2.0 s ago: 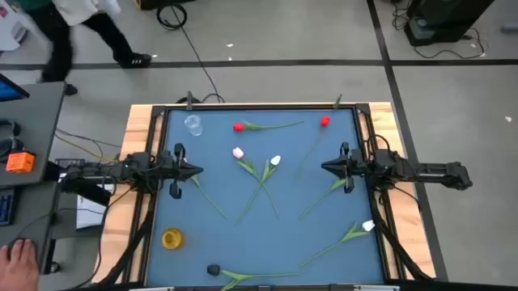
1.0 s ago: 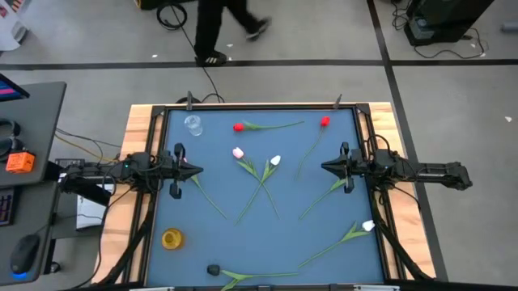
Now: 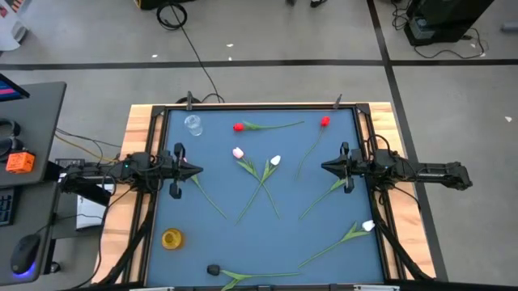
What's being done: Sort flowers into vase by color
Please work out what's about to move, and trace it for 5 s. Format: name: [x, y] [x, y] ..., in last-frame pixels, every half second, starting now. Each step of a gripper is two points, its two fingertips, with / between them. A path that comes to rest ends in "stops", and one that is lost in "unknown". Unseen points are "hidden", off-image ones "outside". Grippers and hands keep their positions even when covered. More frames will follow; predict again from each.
black tulip: [331, 189] [331, 189] [331, 189] [331, 189] [331, 189] [331, 189] [331, 189] [331, 188] [325, 189] [317, 190] [301, 192]
robot's left gripper: [203, 171]/[203, 171] [198, 165]/[198, 165] [201, 152]/[201, 153] [211, 154]/[213, 159] [213, 155]/[215, 161] [212, 157]/[215, 164] [213, 159]/[216, 166] [214, 160]/[216, 167] [213, 159]/[216, 165] stops
robot's right gripper: [321, 166]/[321, 165] [334, 134]/[334, 134] [327, 131]/[328, 131] [321, 156]/[324, 157] [324, 188]/[330, 185] [333, 192]/[330, 184] [335, 192]/[332, 185] [334, 189]/[333, 185] [326, 189]/[326, 189] [312, 190]/[312, 190] [293, 186]/[294, 186]

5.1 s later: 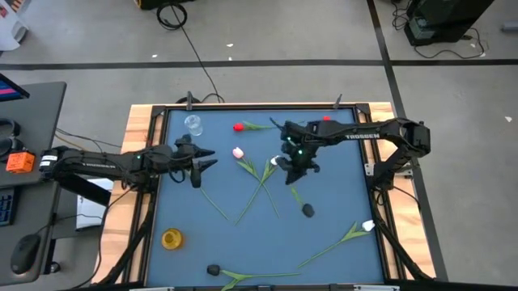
black tulip: [295, 192] [271, 177] [267, 176] [268, 182] [259, 177] [244, 161] [202, 99] [181, 84] [177, 91] [173, 98] [170, 104]
robot's left gripper: [215, 152]/[218, 160] [230, 142]/[232, 152] [251, 155]/[250, 165] [262, 161]/[260, 168] [259, 165]/[259, 165] [245, 163]/[245, 164] [206, 107]/[206, 107] [185, 88]/[186, 88] [186, 99]/[187, 99] [181, 107]/[187, 108] [171, 118]/[181, 119]
robot's right gripper: [286, 185]/[287, 185] [263, 167]/[263, 167] [261, 168]/[262, 169] [261, 173]/[261, 173] [255, 165]/[257, 166] [261, 146]/[262, 147] [264, 138]/[265, 136] [262, 141]/[264, 138] [262, 138]/[264, 136] [265, 142]/[268, 140] [273, 148]/[279, 147]

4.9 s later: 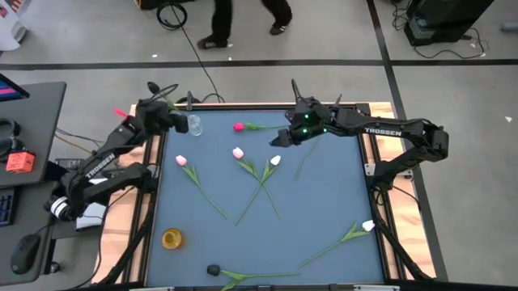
robot's left gripper: [174, 115]/[184, 116] [158, 120]/[170, 122] [146, 113]/[158, 115] [141, 107]/[152, 110] [173, 109]/[178, 113] [210, 114]/[214, 121] [225, 119]/[228, 127] [212, 109]/[216, 117] [191, 123]/[195, 131] [199, 154]/[200, 162] [223, 181]/[222, 190]
robot's right gripper: [270, 146]/[276, 144] [279, 155]/[286, 153] [292, 160]/[300, 156] [304, 175]/[311, 171] [302, 180]/[310, 177] [298, 198]/[306, 196] [313, 235]/[321, 234] [296, 198]/[304, 200] [274, 178]/[280, 178] [274, 214]/[275, 207] [276, 252]/[274, 241]

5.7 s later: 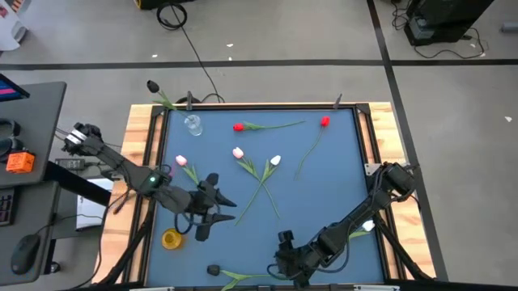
black tulip: [246, 276] [246, 276] [246, 276] [245, 276] [253, 229] [260, 190] [262, 171] [255, 160] [242, 157] [270, 157] [266, 159]
robot's left gripper: [236, 206]/[235, 217] [240, 211]/[239, 222] [240, 211]/[239, 222] [240, 211]/[239, 222] [240, 211]/[239, 222] [241, 194]/[243, 204] [250, 182]/[252, 191] [254, 179]/[255, 189] [253, 181]/[254, 191] [253, 180]/[254, 190] [265, 164]/[266, 174]
robot's right gripper: [280, 274]/[275, 259] [274, 282]/[269, 268] [271, 277]/[268, 269] [268, 270]/[268, 270] [270, 236]/[270, 236] [277, 208]/[277, 208] [282, 189]/[282, 189] [266, 185]/[266, 185] [262, 174]/[262, 174] [282, 179]/[282, 179] [281, 182]/[280, 182]

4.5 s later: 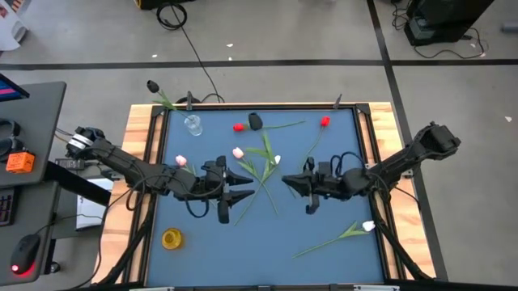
black tulip: [270, 157] [266, 159] [266, 154] [266, 157] [264, 161] [262, 163] [261, 164] [261, 162] [261, 157] [256, 152] [220, 118]
robot's left gripper: [253, 180]/[254, 190] [265, 164]/[266, 174] [273, 160]/[274, 169] [275, 164]/[275, 165] [266, 166]/[266, 166] [264, 169]/[264, 169] [264, 169]/[264, 169] [264, 170]/[264, 171] [264, 164]/[264, 171] [262, 162]/[262, 162] [216, 107]/[216, 108]
robot's right gripper: [282, 179]/[282, 179] [281, 182]/[280, 182] [279, 176]/[279, 176] [276, 177]/[276, 174] [274, 181]/[274, 175] [263, 170]/[263, 160] [262, 171]/[262, 164] [254, 170]/[254, 169] [254, 161]/[254, 160] [255, 157]/[255, 150] [270, 130]/[274, 121]

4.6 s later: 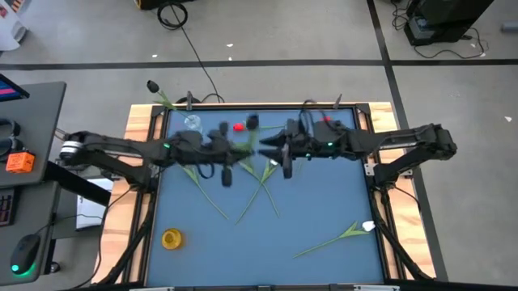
black tulip: [250, 148] [212, 110] [189, 92] [182, 89] [181, 88] [183, 92] stops
robot's left gripper: [254, 151]/[254, 152] [213, 105]/[213, 105] [196, 99]/[196, 100] [189, 95]/[190, 95] [189, 95]/[189, 95] [184, 96]/[188, 98] [183, 103]/[190, 108] [173, 111]/[179, 119] [170, 138]/[175, 144] [195, 155]/[197, 159] [215, 164]/[218, 167]
robot's right gripper: [258, 151]/[260, 142] [267, 130]/[272, 121] [257, 132]/[264, 125] [259, 115]/[264, 108] [261, 110]/[266, 103] [263, 112]/[268, 105] [265, 112]/[271, 107] [253, 141]/[259, 139] [246, 171]/[252, 169] [272, 199]/[277, 195] [307, 210]/[309, 206]

